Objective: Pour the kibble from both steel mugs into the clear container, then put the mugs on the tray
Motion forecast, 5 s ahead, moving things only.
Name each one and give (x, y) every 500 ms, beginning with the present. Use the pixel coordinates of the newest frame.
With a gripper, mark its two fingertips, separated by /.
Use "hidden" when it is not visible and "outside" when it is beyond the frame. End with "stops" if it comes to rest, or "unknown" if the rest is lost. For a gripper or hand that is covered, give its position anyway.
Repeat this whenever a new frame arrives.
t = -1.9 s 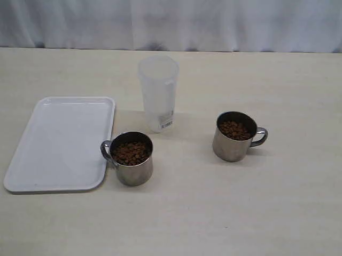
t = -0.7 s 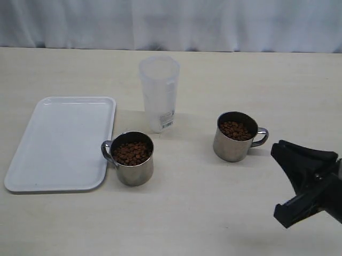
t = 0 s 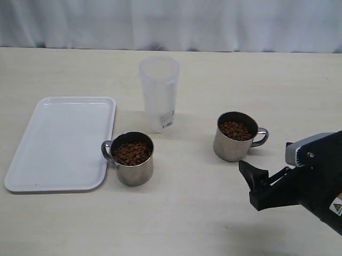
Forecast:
steel mug: (237, 137) (237, 137) (237, 137) (235, 135) (235, 135) (235, 134) (235, 134) (239, 131) (259, 111) (272, 95) (259, 94)
robot's right gripper: (247, 163)/(281, 149) (229, 159)/(260, 145) (226, 146)/(256, 135) (219, 138)/(245, 124) (219, 144)/(242, 127) (214, 140)/(236, 122) (217, 137)/(240, 121) (221, 137)/(241, 123) (252, 100)/(280, 90) (245, 102)/(276, 88) (239, 111)/(268, 95)

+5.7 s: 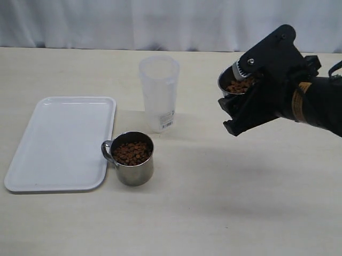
steel mug: (240, 92) (227, 68) (210, 40) (203, 36) (197, 38) (193, 36) (189, 34) (184, 32) (182, 31) (179, 31) (176, 28)
robot's right gripper: (225, 99)/(251, 76) (209, 70)/(236, 49) (194, 48)/(216, 23) (190, 39)/(210, 12) (180, 49)/(194, 18) (179, 44)/(189, 12) (176, 48)/(179, 14) (176, 44)/(175, 9) (177, 51)/(171, 18) (177, 48)/(169, 16) (174, 47)/(163, 15)

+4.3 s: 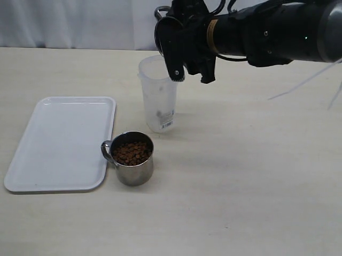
steel mug: (181, 32) (177, 29) (174, 27) (173, 26) (172, 25) (171, 25) (170, 25) (167, 23) (166, 24) (169, 26) (168, 29)
robot's right gripper: (178, 51)/(169, 19) (175, 46)/(165, 14) (173, 45)/(161, 14) (174, 44)/(160, 14) (171, 43)/(157, 13) (172, 42)/(157, 13) (172, 42)/(156, 13) (171, 39)/(154, 12) (173, 40)/(154, 13) (176, 43)/(157, 17) (174, 47)/(154, 23)

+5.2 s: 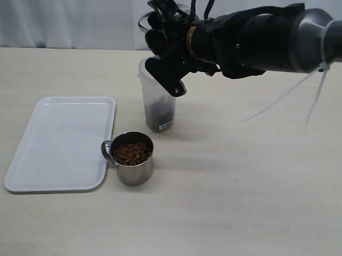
steel mug: (168, 30) (167, 29) (166, 29) (164, 28) (163, 28) (162, 28) (159, 29) (159, 29) (160, 29) (161, 29) (165, 25)
robot's right gripper: (175, 46)/(155, 23) (174, 45)/(151, 23) (172, 45)/(149, 22) (172, 43)/(148, 23) (173, 43)/(148, 24) (168, 44)/(141, 26) (168, 42)/(140, 27) (169, 41)/(140, 28) (172, 38)/(143, 23) (172, 39)/(142, 30) (177, 36)/(147, 27)

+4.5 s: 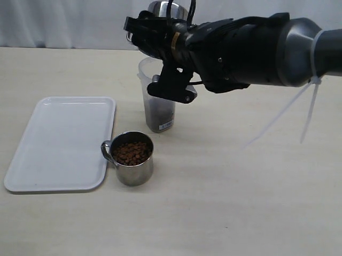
steel mug: (161, 29) (165, 25) (171, 23) (180, 23) (188, 22) (200, 28) (230, 67) (234, 119) (220, 137) stops
robot's right gripper: (172, 39)/(142, 30) (177, 36)/(147, 27) (181, 32)/(150, 23) (182, 37)/(153, 23) (192, 37)/(165, 18) (192, 31)/outside (206, 48)/(229, 25) (211, 140)/(223, 120) (203, 143)/(213, 125) (203, 146)/(212, 126) (207, 136)/(220, 116)

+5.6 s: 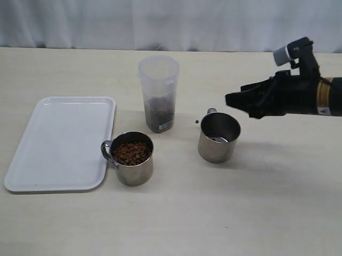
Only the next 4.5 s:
robot's right gripper: (231, 95)/(240, 90) (318, 91)/(320, 91) outside outside outside outside outside outside stops

